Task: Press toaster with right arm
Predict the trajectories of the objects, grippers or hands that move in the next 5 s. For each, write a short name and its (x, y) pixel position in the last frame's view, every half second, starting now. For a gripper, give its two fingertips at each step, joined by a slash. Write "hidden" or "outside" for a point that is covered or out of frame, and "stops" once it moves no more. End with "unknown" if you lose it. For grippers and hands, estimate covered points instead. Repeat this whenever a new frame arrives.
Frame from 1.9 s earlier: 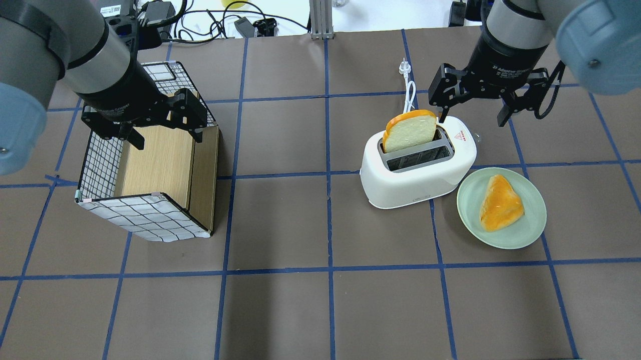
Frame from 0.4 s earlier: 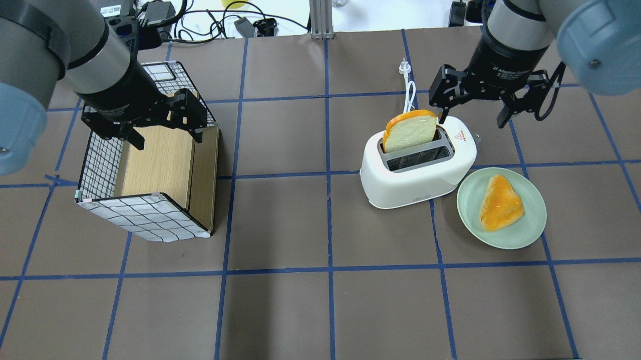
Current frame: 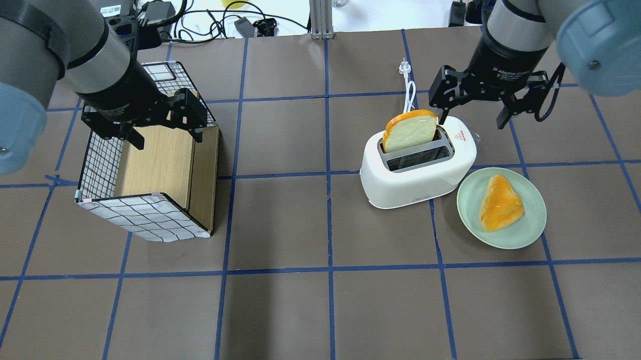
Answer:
robot's right gripper: (443, 121)/(497, 125) (445, 120)/(498, 124) (446, 119)/(500, 123) (446, 118)/(500, 122) (455, 104)/(506, 106) (497, 107)/(508, 108) (507, 109)/(507, 109) (492, 124)/(492, 124) (486, 135)/(486, 135) (479, 138)/(479, 138) (476, 141)/(476, 141)

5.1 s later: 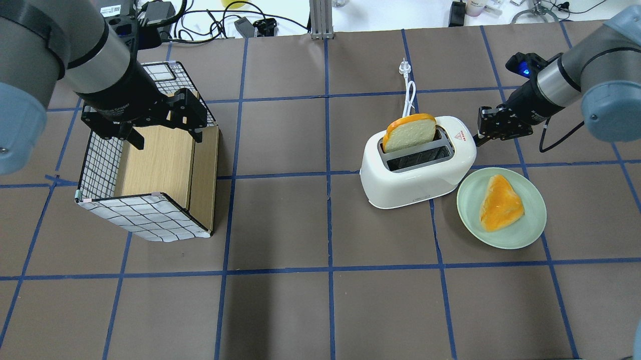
robot's right gripper: (476, 141)/(476, 141) (474, 142)/(474, 142) (473, 143)/(473, 143) (472, 145)/(472, 145) (473, 144)/(473, 144) (484, 136)/(498, 139) (502, 120)/(545, 128) (472, 107)/(520, 115) (443, 109)/(494, 118) (439, 117)/(492, 128) (439, 121)/(493, 131)

